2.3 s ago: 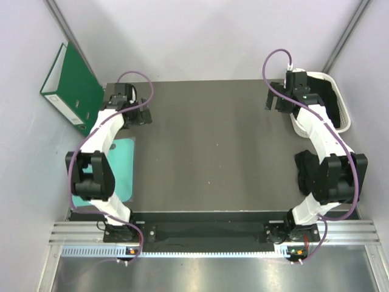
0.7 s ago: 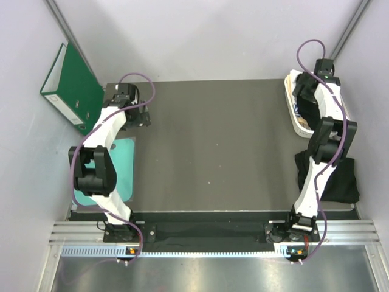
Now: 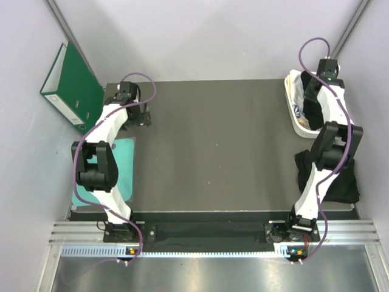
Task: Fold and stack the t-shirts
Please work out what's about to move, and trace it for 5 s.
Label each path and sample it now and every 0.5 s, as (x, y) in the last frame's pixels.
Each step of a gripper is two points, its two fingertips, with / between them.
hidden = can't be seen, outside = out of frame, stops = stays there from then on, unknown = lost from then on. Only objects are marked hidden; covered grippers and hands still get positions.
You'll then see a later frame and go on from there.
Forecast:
black t-shirt: (318, 100) (242, 112) (206, 129) (217, 145) (210, 140) (168, 110) (162, 91) (187, 106) (186, 113) (179, 114) (176, 114)
robot's left gripper: (127, 130)/(147, 125) (129, 131)/(148, 127) (135, 135)/(154, 131) (178, 137)/(195, 137) (191, 130)/(191, 130) (147, 85)/(147, 85) (190, 54)/(191, 54) (192, 52)/(192, 52) (168, 87)/(169, 87) (154, 91)/(154, 91) (147, 95)/(148, 95)
robot's right gripper: (308, 98)/(308, 99) (240, 82)/(240, 82) (232, 137)/(249, 138) (238, 130)/(257, 134) (239, 130)/(258, 134) (240, 133)/(258, 138) (239, 133)/(257, 137) (239, 136)/(258, 140) (235, 135)/(253, 140) (210, 131)/(223, 139) (204, 119)/(206, 121)

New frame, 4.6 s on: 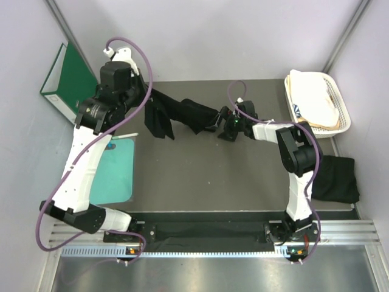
black t-shirt: (176, 113) (176, 114) (202, 109) (191, 126) (206, 136) (210, 123) (210, 118) stops
robot's left gripper: (148, 92)/(148, 92) (148, 95)/(148, 95) (148, 98)/(148, 98) (137, 105)/(137, 104) (152, 106)/(152, 106) (148, 98)/(160, 95) (150, 121)/(167, 116) (164, 134)/(176, 130) (176, 134)/(176, 134) (174, 128)/(174, 128) (173, 128)/(173, 128)
robot's right gripper: (207, 127)/(217, 136) (207, 120)/(207, 120) (236, 85)/(236, 85) (241, 120)/(241, 120) (238, 124)/(239, 124) (248, 109)/(256, 110) (252, 116)/(273, 118) (250, 123)/(270, 127) (239, 118)/(259, 120) (221, 128)/(239, 124) (235, 130)/(254, 126)

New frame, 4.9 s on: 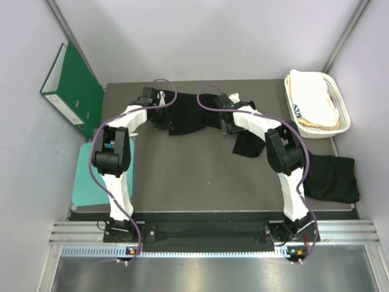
black t-shirt: (211, 117) (211, 118) (211, 118) (211, 118) (211, 118) (209, 119) (206, 122) stops
robot's left gripper: (173, 128)/(173, 128) (171, 129)/(171, 129) (170, 130)/(170, 130) (170, 131)/(170, 131) (169, 131)/(169, 131) (166, 131)/(166, 131) (146, 121)/(146, 121) (139, 116)/(139, 116) (142, 121)/(142, 121) stops
robot's right gripper: (234, 131)/(252, 127) (246, 126)/(265, 124) (237, 113)/(257, 112) (226, 116)/(243, 115) (231, 122)/(236, 121) (239, 120)/(239, 120) (266, 109)/(266, 109) (257, 122)/(277, 123) (261, 134)/(272, 139) (255, 138)/(263, 142) (254, 124)/(261, 128)

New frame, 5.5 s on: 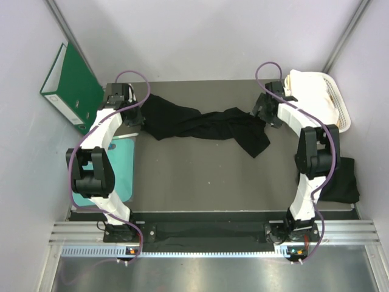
white laundry basket: (318, 105) (318, 105) (318, 105) (318, 105) (318, 105) (318, 104) (319, 102) (317, 99) stops
robot's right gripper: (255, 117)/(272, 125) (254, 119)/(262, 132) (260, 115)/(261, 125) (260, 129)/(258, 136) (260, 122)/(258, 129) (262, 119)/(261, 126) (264, 119)/(262, 124) (263, 118)/(262, 121) (262, 121)/(262, 124) stops

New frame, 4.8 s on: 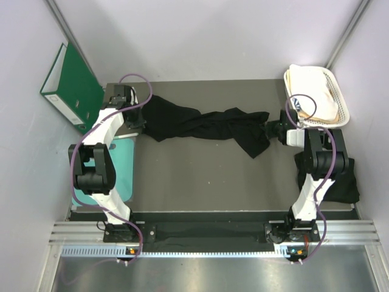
black t-shirt: (207, 124) (206, 122) (206, 122) (212, 118) (210, 120) (213, 131) (206, 137) (202, 150) (205, 149) (207, 144) (207, 145)
robot's left gripper: (144, 127)/(144, 127) (141, 117)/(141, 117) (140, 111)/(140, 111) (130, 85)/(130, 85) (108, 68)/(108, 68) (71, 52)/(71, 52) (89, 26)/(89, 26) (140, 59)/(140, 59) (155, 84)/(155, 84) (154, 70)/(154, 70) (157, 86)/(157, 86)
robot's right gripper: (262, 125)/(262, 125) (268, 111)/(268, 111) (269, 116)/(269, 117) (272, 71)/(272, 71) (323, 77)/(323, 77) (362, 84)/(362, 84) (341, 76)/(341, 76) (270, 95)/(270, 95) (262, 91)/(262, 91) (266, 90)/(266, 90) (263, 97)/(263, 97)

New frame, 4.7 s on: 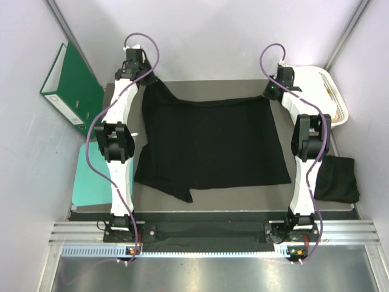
black t-shirt: (207, 144) (207, 145) (207, 147) (207, 149) (209, 152) (210, 153) (210, 153) (210, 153) (210, 153) stops
robot's left gripper: (156, 80)/(156, 80) (156, 83)/(156, 83) (155, 90)/(155, 90) (154, 97)/(154, 97) (152, 122)/(152, 122) (145, 152)/(151, 148) (134, 136)/(153, 126) (145, 127)/(160, 120) (151, 116)/(151, 116) (145, 115)/(145, 115) (138, 115)/(143, 107)
robot's right gripper: (263, 94)/(263, 94) (266, 97)/(266, 97) (268, 112)/(269, 112) (268, 122)/(269, 122) (262, 124)/(280, 131) (262, 122)/(279, 128) (262, 119)/(280, 125) (260, 118)/(278, 125) (261, 113)/(272, 117) (267, 114)/(268, 114) (268, 113)/(268, 113)

